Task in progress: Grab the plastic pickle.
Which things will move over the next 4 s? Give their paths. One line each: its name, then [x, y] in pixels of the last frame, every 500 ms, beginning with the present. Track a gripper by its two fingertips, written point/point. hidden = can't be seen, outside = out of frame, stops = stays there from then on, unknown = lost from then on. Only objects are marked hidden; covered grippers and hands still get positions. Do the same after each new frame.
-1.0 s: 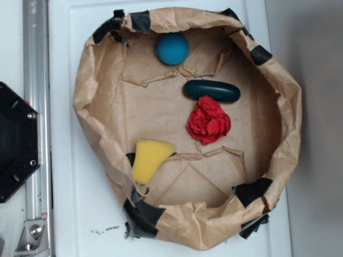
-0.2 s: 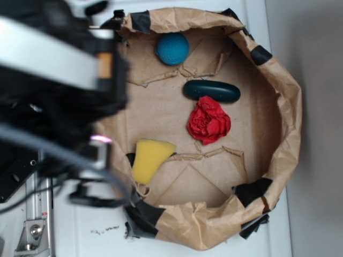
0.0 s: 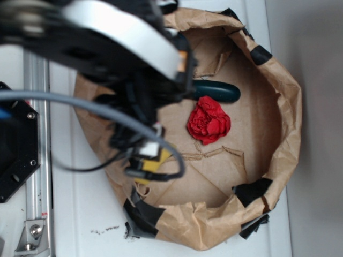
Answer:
dark green plastic pickle: [212, 91] [212, 91] hidden hidden hidden hidden hidden hidden [220, 95]
red crumpled paper: [208, 121] [208, 121] [212, 123] [226, 126] [230, 126] [230, 126] [229, 126] stops
robot gripper: [170, 39]/[155, 126] [186, 53]/[171, 116] [206, 62]/[191, 109] [217, 67]/[203, 114] [216, 66]/[200, 120] [211, 63]/[194, 118] [205, 68]/[193, 107] [206, 78]/[199, 104] [211, 82]/[204, 109]

